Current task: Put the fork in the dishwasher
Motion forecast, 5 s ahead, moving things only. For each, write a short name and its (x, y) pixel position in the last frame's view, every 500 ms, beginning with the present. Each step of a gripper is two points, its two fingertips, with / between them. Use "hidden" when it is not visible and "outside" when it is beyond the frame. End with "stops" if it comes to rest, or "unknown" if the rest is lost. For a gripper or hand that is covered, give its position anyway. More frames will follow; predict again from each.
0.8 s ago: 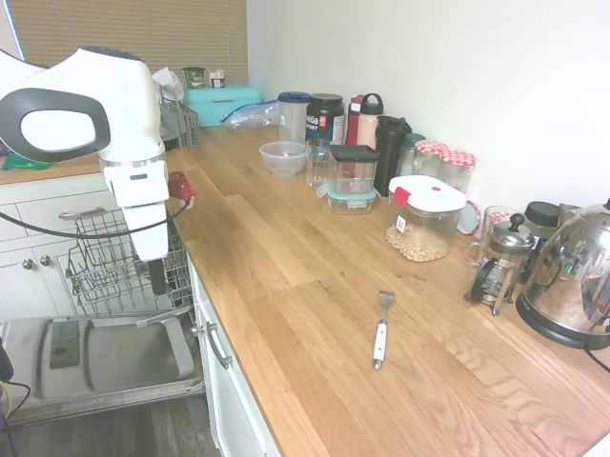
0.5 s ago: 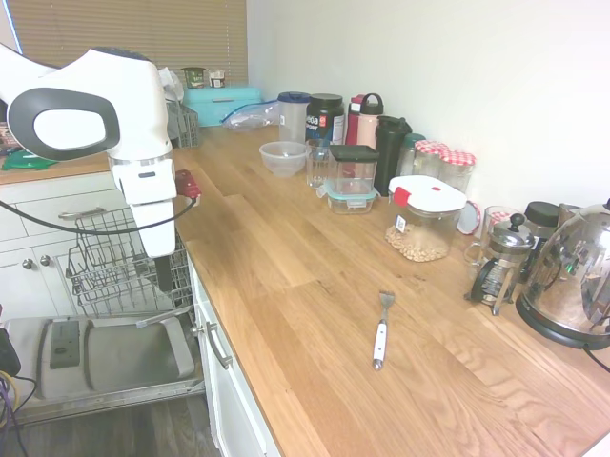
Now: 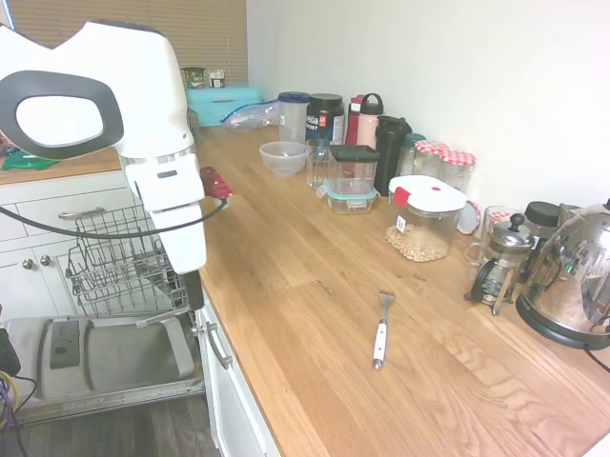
white-handled metal fork: (382, 330) (382, 330) (382, 330) (382, 330) (382, 330) (382, 330) (382, 329) (378, 325) (350, 297) (287, 248) (204, 226)
robot gripper with black fingers: (193, 289)/(197, 308) (261, 294)/(288, 314) (324, 299)/(371, 320) (347, 316)/(396, 335) (359, 323)/(404, 344) (366, 326)/(395, 341) (372, 329)/(389, 337) (372, 328)/(383, 333) (345, 299)/(355, 303) (284, 249)/(293, 252) (202, 226)/(211, 227)

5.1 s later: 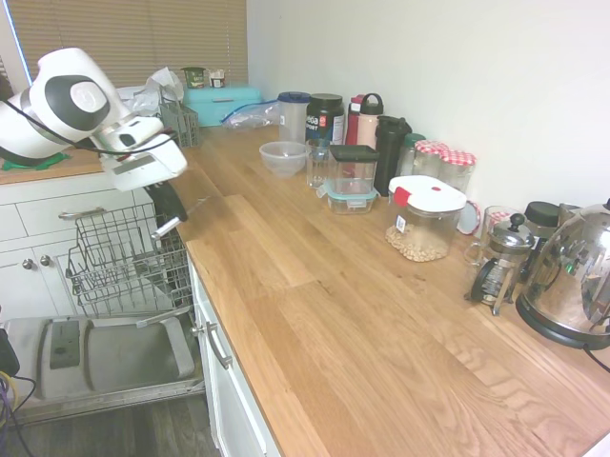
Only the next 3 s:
white-handled metal fork: (179, 219) (135, 214) (127, 234) (143, 256) stops
robot gripper with black fingers: (176, 220)/(185, 220) (133, 214)/(141, 213) (126, 233)/(132, 232) (141, 254)/(148, 253) (145, 244)/(153, 241) (143, 238)/(156, 232) (129, 215)/(144, 208)

